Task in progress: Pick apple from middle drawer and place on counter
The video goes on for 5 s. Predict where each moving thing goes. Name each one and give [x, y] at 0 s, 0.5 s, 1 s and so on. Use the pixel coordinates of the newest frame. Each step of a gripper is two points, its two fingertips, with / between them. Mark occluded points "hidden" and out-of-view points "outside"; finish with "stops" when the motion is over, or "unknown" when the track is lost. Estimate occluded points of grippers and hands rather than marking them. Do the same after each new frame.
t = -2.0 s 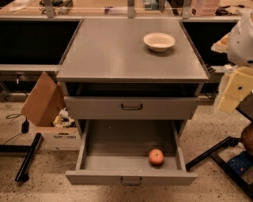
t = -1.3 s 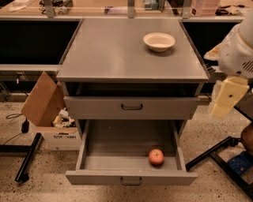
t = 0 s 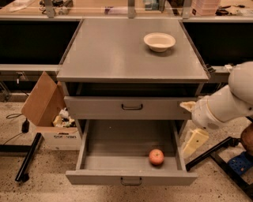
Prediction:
robot gripper with yellow fingers: [181, 105]/[182, 156] [179, 108]/[180, 157] [176, 117]/[178, 164] [171, 125]/[173, 169] [166, 130]/[168, 170] [163, 131]/[164, 169] [162, 133]/[162, 169] [162, 132]/[161, 168] [161, 131]/[161, 167] stops

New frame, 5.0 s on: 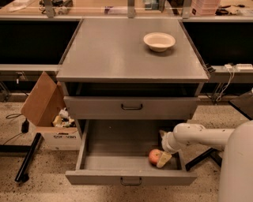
red apple: [156, 157] [156, 155] [155, 151] [152, 149] stops
robot gripper with yellow fingers: [160, 131]/[159, 166] [161, 134]/[160, 166] [161, 137]/[160, 163] [160, 145]/[159, 155] [160, 148]/[160, 152] [162, 144]/[161, 156] [164, 134]/[164, 168] [161, 134]/[162, 168] [157, 134]/[158, 166] [154, 136]/[154, 163] [152, 138]/[152, 159]

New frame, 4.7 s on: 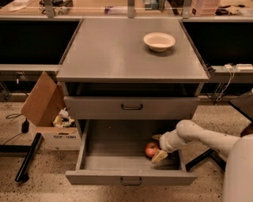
red apple: [152, 150] [152, 150] [155, 150] [161, 151] [162, 151] [162, 150] [162, 147] [162, 145] [164, 138] [169, 122] [176, 98]
robot gripper with yellow fingers: [153, 137]/[153, 161] [152, 139]/[152, 158] [155, 140]/[155, 158] [160, 141]/[160, 160] [162, 141]/[161, 161] [161, 139]/[161, 161] [161, 135]/[161, 159] [160, 132]/[161, 158] [162, 125]/[163, 151] [167, 110]/[168, 135] [173, 85]/[177, 111]

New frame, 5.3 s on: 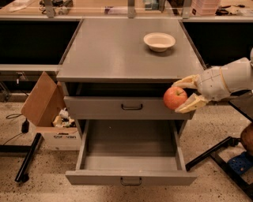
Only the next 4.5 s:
red apple: [176, 98] [177, 80] [176, 65] [167, 59] [164, 56] [161, 55] [157, 52] [154, 53] [151, 54] [151, 55]
robot gripper with yellow fingers: [173, 85]/[176, 111] [176, 66]/[176, 93] [177, 54]/[173, 77] [169, 49]/[162, 69] [166, 47]/[159, 66] [163, 45]/[156, 64] [159, 44]/[153, 61] [156, 45]/[150, 62] [153, 46]/[147, 63] [153, 46]/[147, 63]

